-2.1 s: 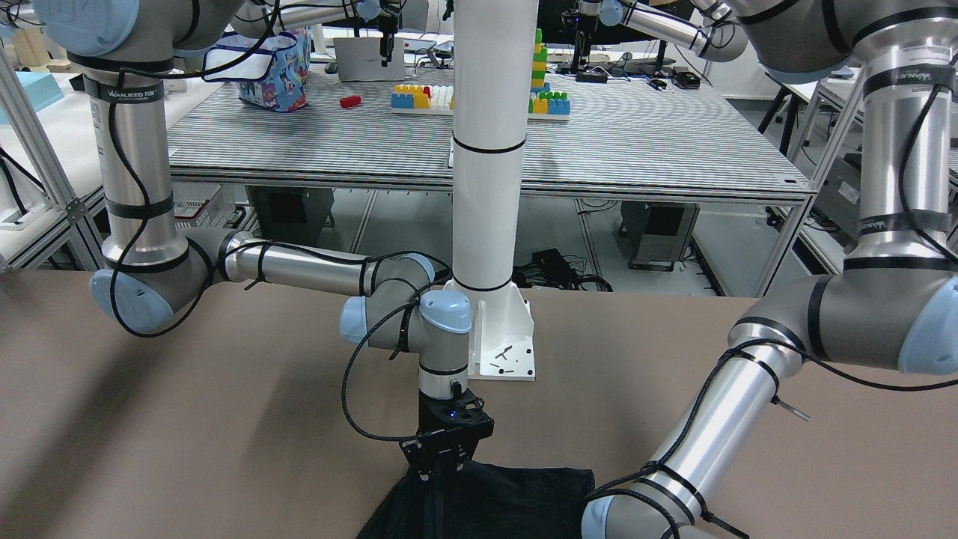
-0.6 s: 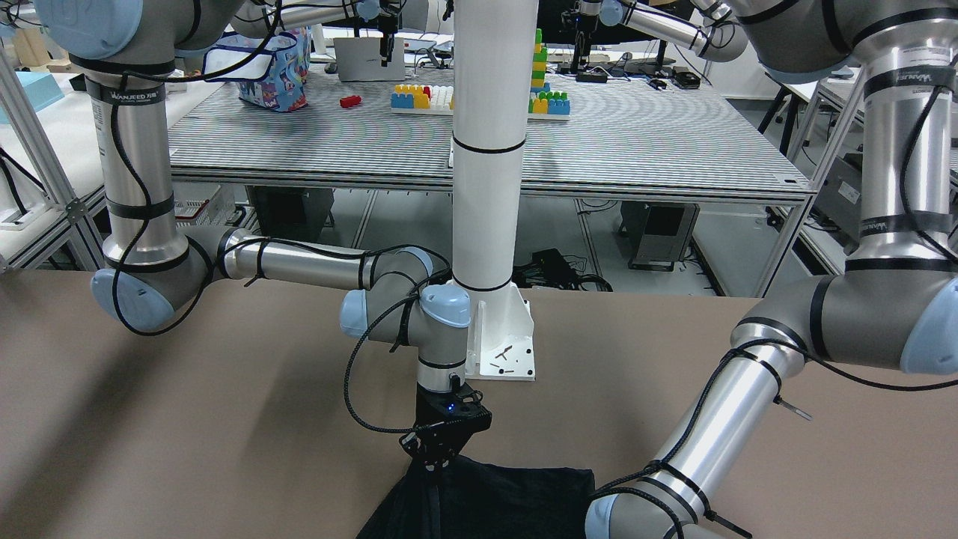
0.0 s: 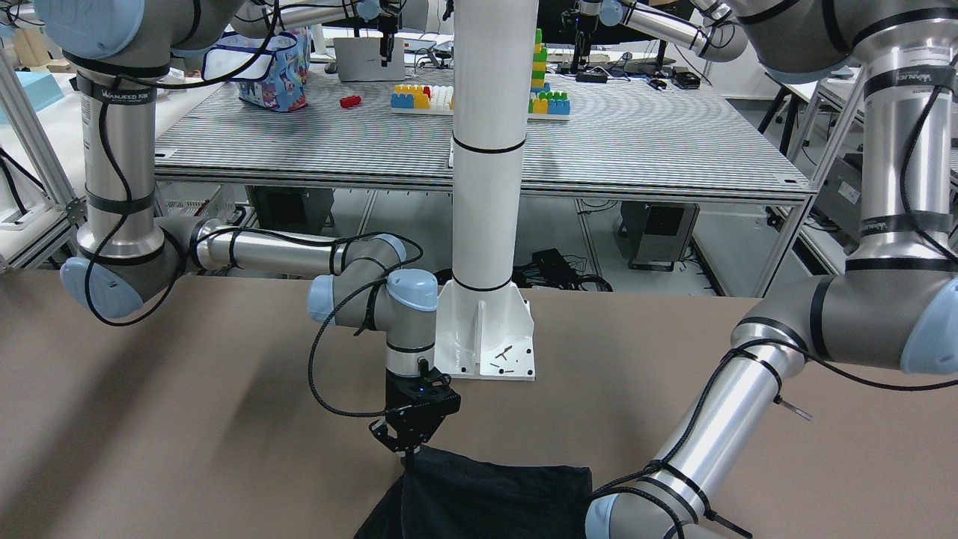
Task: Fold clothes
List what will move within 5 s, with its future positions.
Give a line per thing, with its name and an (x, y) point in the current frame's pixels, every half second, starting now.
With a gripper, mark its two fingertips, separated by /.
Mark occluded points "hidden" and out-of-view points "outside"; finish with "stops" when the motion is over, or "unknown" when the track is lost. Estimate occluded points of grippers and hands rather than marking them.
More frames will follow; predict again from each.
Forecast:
black shirt: (479, 502) (449, 492) (440, 489) (434, 487) (429, 486) (424, 486) stops
left gripper: (406, 455)/(412, 452) (364, 443)/(377, 437) (334, 459)/(373, 443) (319, 487)/(379, 464) outside outside outside outside outside outside outside

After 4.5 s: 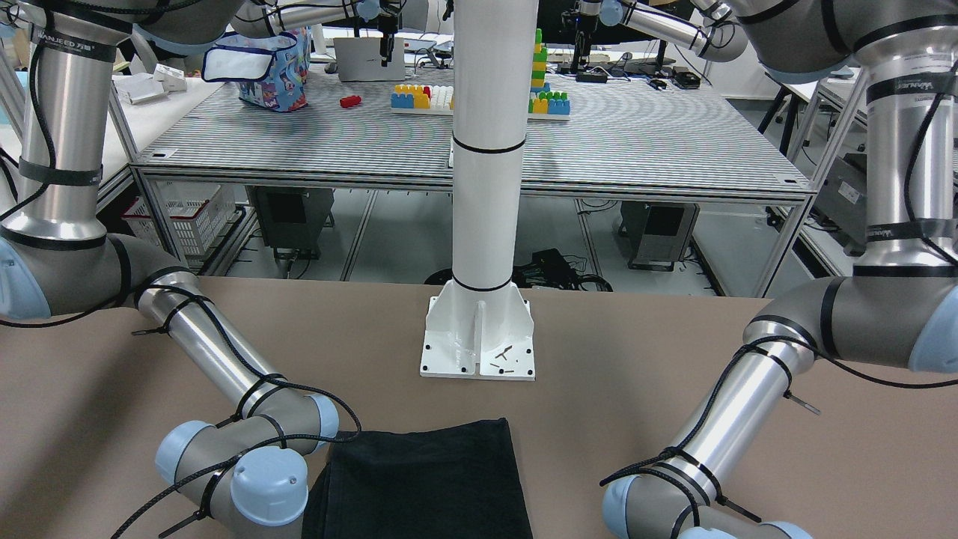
black shirt: (419, 485) (419, 485) (419, 485) (419, 485) (419, 485) (419, 485) (419, 485) (424, 485) (429, 484) (432, 479) (436, 475)
left gripper: outside outside (310, 479)/(358, 478) (314, 473)/(356, 471) (321, 463)/(354, 460) (328, 455)/(350, 452) (337, 455)/(345, 452) (348, 446)/(354, 443) (357, 436)/(363, 433) (365, 421)/(371, 418) (373, 406)/(379, 403)

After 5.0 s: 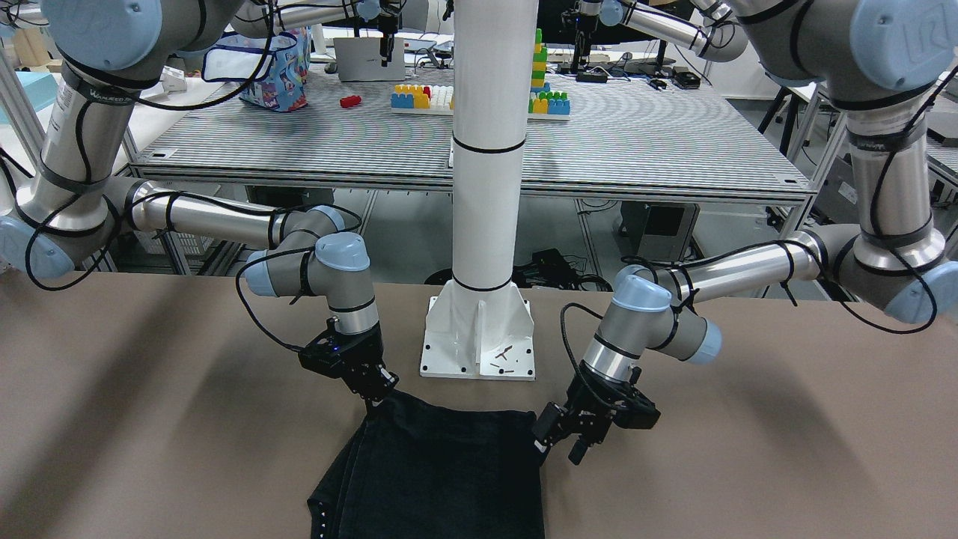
right gripper: (537, 457)/(573, 461) (530, 425)/(554, 433) (529, 405)/(546, 413) (533, 394)/(545, 400) (537, 383)/(544, 387) (539, 377)/(543, 380) outside outside outside outside outside

